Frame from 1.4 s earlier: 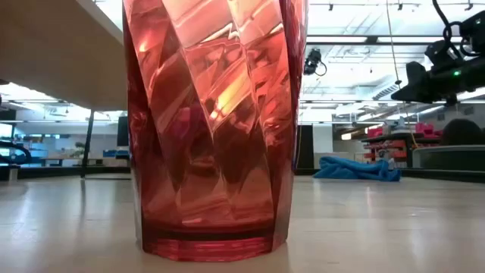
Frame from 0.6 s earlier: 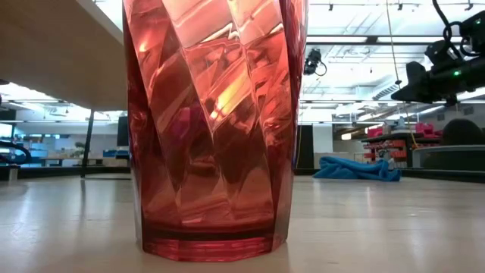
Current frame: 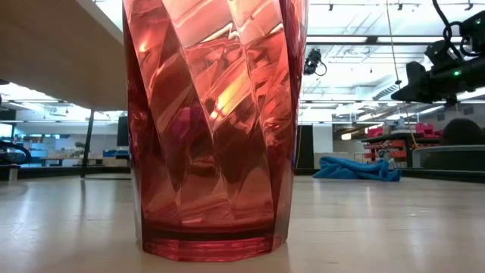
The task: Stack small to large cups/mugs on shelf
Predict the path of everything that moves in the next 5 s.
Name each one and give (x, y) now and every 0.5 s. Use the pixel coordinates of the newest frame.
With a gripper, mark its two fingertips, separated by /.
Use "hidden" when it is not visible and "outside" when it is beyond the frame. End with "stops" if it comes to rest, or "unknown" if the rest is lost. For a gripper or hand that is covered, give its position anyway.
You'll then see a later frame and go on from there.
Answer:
left gripper: outside outside outside outside outside outside outside (35, 96)/(42, 93) (43, 108)/(52, 103) (75, 74)/(82, 71) (119, 54)/(129, 51)

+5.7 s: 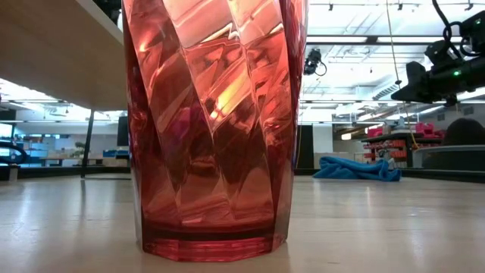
purple cup: (184, 136) (184, 136) (184, 136) (184, 136) (184, 136) (185, 136) (186, 132) (218, 105) (216, 73) (220, 82) (226, 102)
left gripper: (159, 64)/(171, 62) (165, 78)/(177, 77) (171, 91)/(183, 91) (173, 107)/(188, 107) (168, 112)/(196, 112) (167, 111)/(199, 111) (171, 106)/(202, 106) (202, 80)/(235, 80) (200, 51)/(233, 51) (203, 60)/(237, 60) (209, 77)/(243, 77)

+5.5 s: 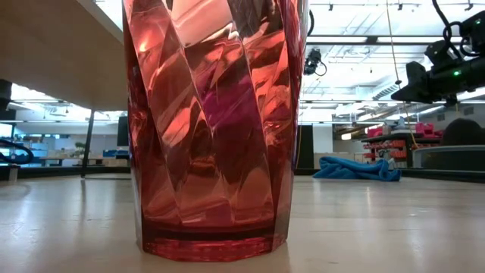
left gripper: (214, 95)/(249, 95) (214, 96)/(249, 96) (214, 97)/(249, 97) (214, 99)/(249, 99) (220, 97)/(242, 97) (224, 74)/(237, 74) (209, 50)/(223, 50) (190, 27)/(203, 27) outside outside outside
right gripper: (391, 97)/(394, 95) (391, 97)/(394, 95) (391, 97)/(394, 95) (391, 97)/(394, 95) (391, 97)/(394, 95) (391, 97)/(394, 95) (391, 97)/(394, 95) (391, 97)/(394, 95) (384, 87)/(387, 84) (393, 24)/(397, 21) outside

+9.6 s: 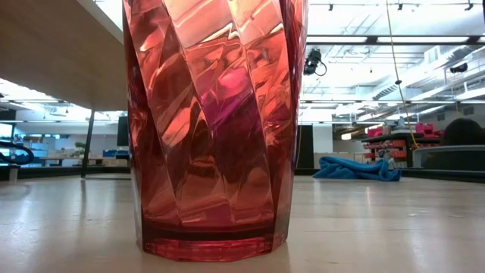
yellow mug with white handle: hidden hidden hidden (402, 32) (337, 72) (313, 89) (289, 105) (268, 120) (264, 127) (263, 135) (256, 134)
right gripper: outside outside outside (433, 11)/(380, 2) (350, 49)/(302, 44) (325, 65)/(277, 61) (300, 80)/(252, 78) (279, 94)/(231, 92) (275, 101)/(227, 99) (274, 109)/(226, 106) (268, 109)/(222, 106)

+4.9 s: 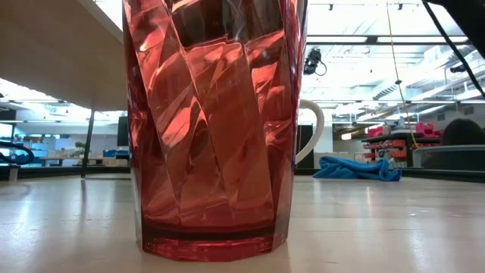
left gripper: outside outside outside outside outside outside outside outside outside (176, 20)/(191, 15) (178, 36)/(190, 27)
right gripper: (271, 110)/(222, 107) (257, 102)/(226, 100) (256, 71)/(243, 70) (266, 36)/(255, 35) outside (434, 48)/(427, 43) (448, 99)/(438, 94) (444, 99)/(433, 92) (442, 97)/(432, 88) (442, 96)/(432, 88) (447, 97)/(438, 91)

